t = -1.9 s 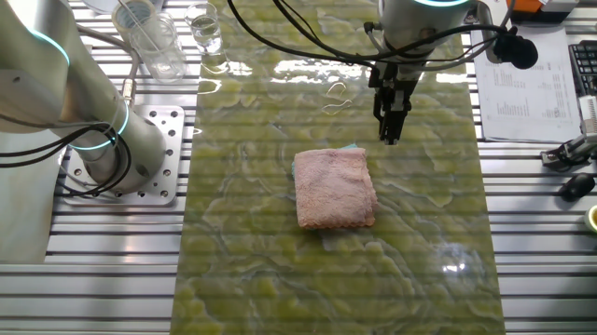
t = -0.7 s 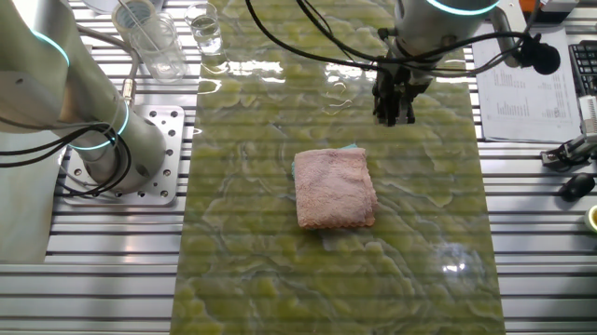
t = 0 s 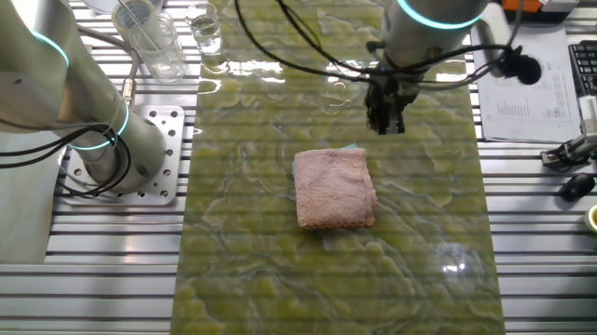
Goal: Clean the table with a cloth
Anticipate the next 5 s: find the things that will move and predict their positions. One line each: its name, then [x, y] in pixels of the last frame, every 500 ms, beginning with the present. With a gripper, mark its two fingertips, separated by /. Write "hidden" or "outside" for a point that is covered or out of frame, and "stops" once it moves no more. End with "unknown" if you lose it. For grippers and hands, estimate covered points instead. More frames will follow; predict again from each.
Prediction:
gripper: [373, 124]/[373, 124] [364, 142]/[364, 142] [359, 150]/[359, 150] [361, 151]/[361, 151] [360, 149]/[361, 151] [351, 157]/[353, 170] [346, 165]/[353, 192] [343, 167]/[350, 195] [341, 161]/[349, 195] [340, 163]/[349, 200] [339, 167]/[347, 199]

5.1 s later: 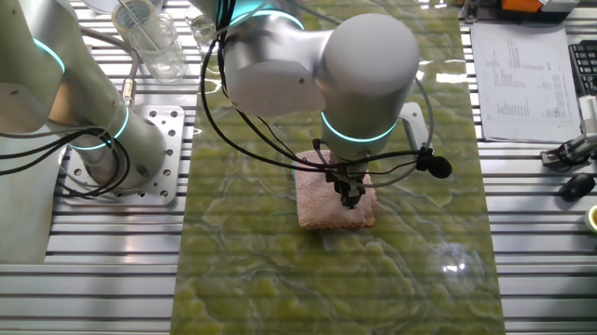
pink cloth: [334, 188] [334, 189] [335, 189] [335, 189] [335, 183] [336, 174] [335, 160] [339, 143] [342, 132] [346, 127] [347, 127]
gripper: [339, 171]/[346, 198] [339, 172]/[345, 198] [340, 180]/[343, 192] [342, 185]/[342, 187] [344, 178]/[344, 179] [343, 163]/[343, 164] [343, 147]/[343, 149] [346, 135]/[347, 136] [350, 124]/[351, 125] [356, 118]/[356, 120] [355, 119]/[356, 120]

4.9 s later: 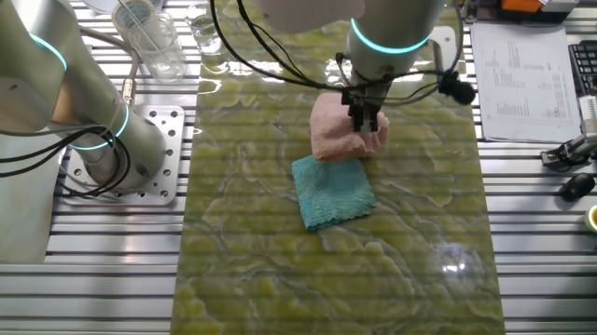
pink cloth: [348, 127] [345, 131] [340, 134] [336, 132] [333, 128] [332, 123] [330, 117] stops
gripper: [356, 120]/[356, 121] [356, 120]/[356, 121] [347, 121]/[347, 122] [343, 124]/[343, 125] [337, 119]/[337, 120] [335, 114]/[335, 115] [336, 106]/[336, 107] [335, 106]/[335, 107] [334, 108]/[334, 109] [334, 110]/[334, 111] [335, 105]/[335, 106]

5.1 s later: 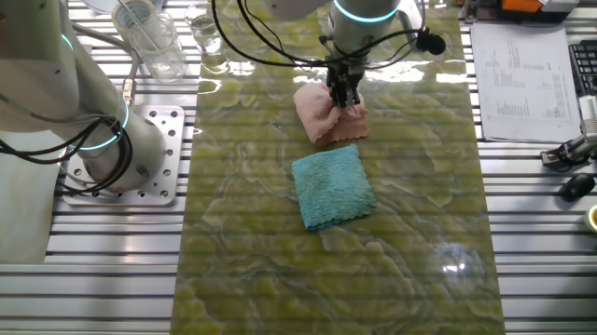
pink cloth: [331, 114] [332, 111] [333, 107] [333, 102] [333, 96] [332, 91] [332, 88] [332, 87] [334, 92] [336, 100] [341, 106]
gripper: [334, 101]/[334, 102] [335, 97]/[336, 99] [335, 92]/[335, 94] [335, 84]/[335, 85] [335, 80]/[335, 81] [335, 73]/[335, 74] [336, 70]/[336, 72] [338, 72]/[338, 73] [340, 80]/[340, 81] [344, 91]/[344, 92] [347, 102]/[348, 103]

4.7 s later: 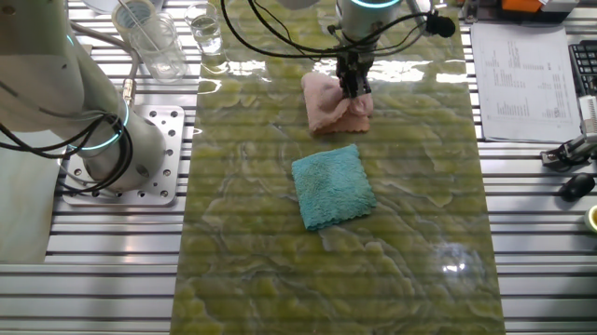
pink cloth: [337, 103] [344, 107] [350, 111] [357, 114] [359, 108] [358, 100] [351, 100] [343, 104] [333, 108] [321, 110] [318, 111]
gripper: [345, 93]/[345, 94] [347, 104]/[348, 105] [356, 109]/[357, 110] [366, 105]/[367, 106] [368, 95]/[369, 96] [364, 84]/[364, 85] [359, 85]/[359, 86] [347, 90]/[347, 91] [336, 93]/[336, 95] [323, 97]/[324, 98] [320, 97]/[320, 98]

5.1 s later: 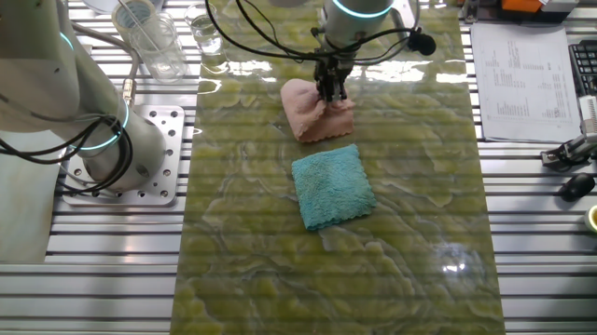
pink cloth: [317, 111] [315, 111] [309, 109] [306, 102] [303, 94] [299, 87] [296, 82] [294, 75] [294, 73] [294, 75] [293, 64]
gripper: [320, 97]/[320, 98] [320, 97]/[320, 98] [310, 97]/[310, 98] [304, 84]/[304, 85] [300, 74]/[300, 75] [298, 66]/[298, 67] [299, 62]/[299, 63] [297, 54]/[297, 55] [298, 52]/[298, 54] [298, 53]/[298, 54] [294, 38]/[295, 39]

